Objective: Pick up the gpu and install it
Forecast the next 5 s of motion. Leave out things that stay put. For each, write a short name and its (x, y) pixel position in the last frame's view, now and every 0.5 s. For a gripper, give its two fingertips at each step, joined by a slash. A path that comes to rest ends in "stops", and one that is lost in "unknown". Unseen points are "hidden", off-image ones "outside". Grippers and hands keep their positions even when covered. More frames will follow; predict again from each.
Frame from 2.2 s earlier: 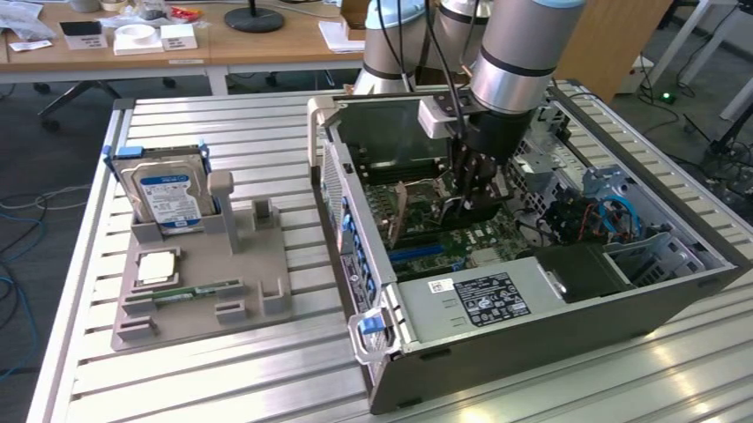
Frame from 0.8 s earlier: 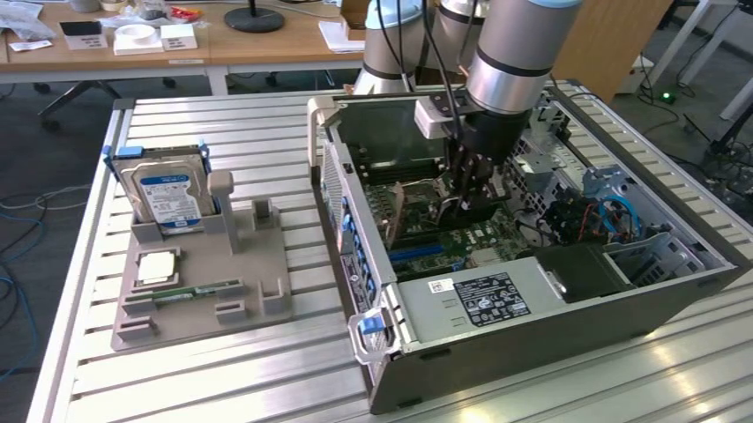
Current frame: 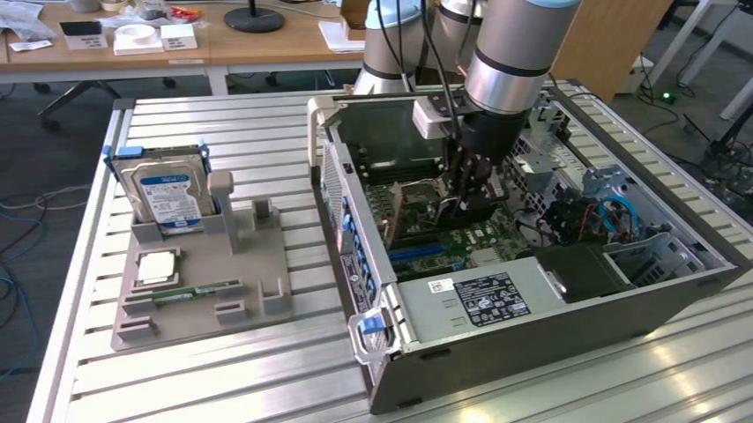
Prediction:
graphics card: (441, 208) (439, 208) (438, 208) (437, 208) (437, 209) (436, 211) (434, 214) (432, 217) (430, 219) (428, 222) (426, 224)
gripper: (453, 206)/(458, 215) (450, 206)/(455, 215) (450, 206)/(455, 215) (448, 207)/(453, 216) (448, 207)/(453, 216) (447, 209)/(452, 217) (446, 211)/(451, 220) (443, 213)/(448, 222) (441, 216)/(445, 225) (438, 218)/(443, 227) (436, 220)/(441, 229)

